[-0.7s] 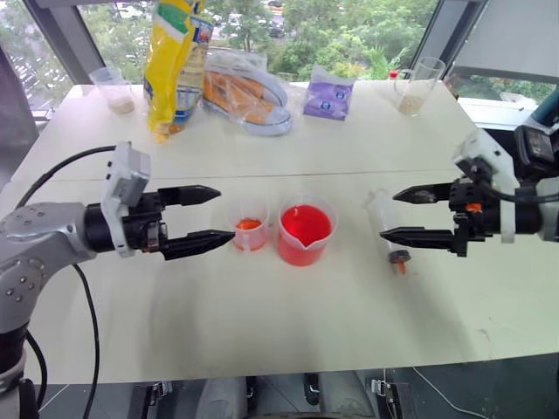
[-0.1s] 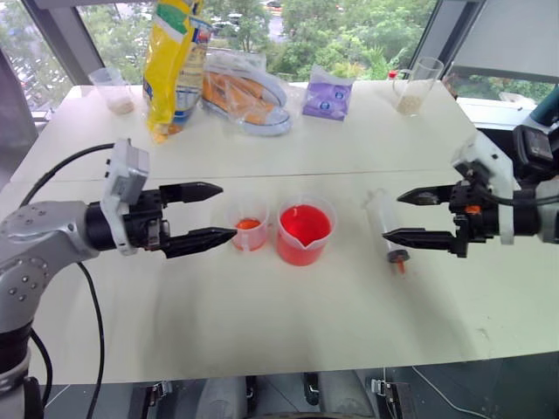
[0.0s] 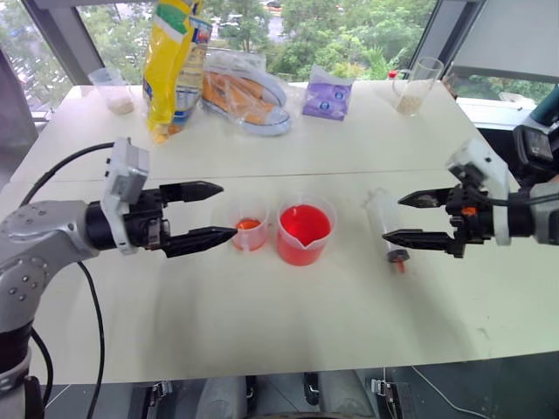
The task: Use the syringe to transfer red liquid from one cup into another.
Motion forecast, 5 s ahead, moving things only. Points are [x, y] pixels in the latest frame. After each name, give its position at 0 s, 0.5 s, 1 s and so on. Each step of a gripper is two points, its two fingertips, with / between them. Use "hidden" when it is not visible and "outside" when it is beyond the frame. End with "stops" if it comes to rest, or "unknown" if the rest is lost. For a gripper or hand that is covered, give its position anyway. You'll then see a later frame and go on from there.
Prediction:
clear plastic syringe: [388, 229] [388, 229] [388, 229] [388, 199] [373, 133] [320, 129] [302, 174] [298, 184] [298, 186] [300, 184] [301, 182]
left gripper: [224, 189]/[238, 230] [229, 187]/[246, 229] [235, 186]/[254, 228] [238, 180]/[257, 222] [238, 166]/[256, 209] [248, 133]/[263, 175] [275, 130]/[291, 170] [289, 138]/[300, 164] [298, 146]/[303, 155] [304, 141]/[307, 147] [304, 136]/[309, 142]
right gripper: [397, 202]/[382, 236] [386, 209]/[375, 231] [376, 217]/[368, 225] [373, 191]/[367, 194] [362, 123]/[351, 127] [324, 114]/[298, 127] [304, 158]/[284, 175] [300, 167]/[280, 185] [299, 170]/[279, 187] [302, 169]/[281, 187] [303, 171]/[282, 188]

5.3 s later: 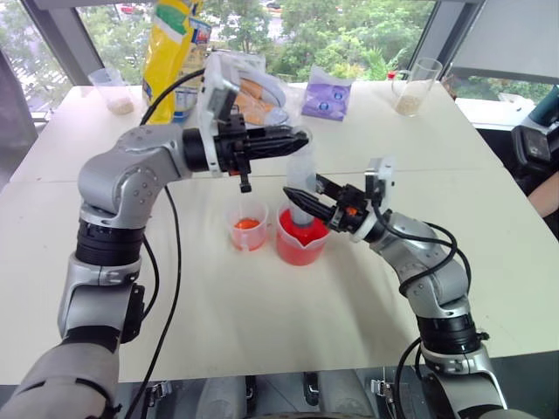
clear plastic syringe: [301, 181] [293, 164] [273, 140] [239, 139] [236, 158] [235, 163] [233, 164] [234, 162] [234, 159] [261, 170] [325, 201]
left gripper: [305, 134]/[309, 141] [275, 109]/[290, 138] [224, 89]/[244, 123] [200, 76]/[221, 107] [220, 96]/[239, 120] [226, 108]/[235, 118] [222, 114]/[230, 122] [216, 117]/[231, 136] [210, 120]/[231, 149] [205, 134]/[227, 167] [218, 149]/[239, 184]
right gripper: [304, 171]/[283, 189] [295, 157]/[273, 175] [277, 132]/[251, 150] [243, 128]/[218, 148] [239, 146]/[217, 166] [237, 149]/[215, 171] [236, 149]/[214, 170] [237, 145]/[215, 166] [238, 141]/[215, 161] [263, 153]/[242, 169] [319, 186]/[306, 194]

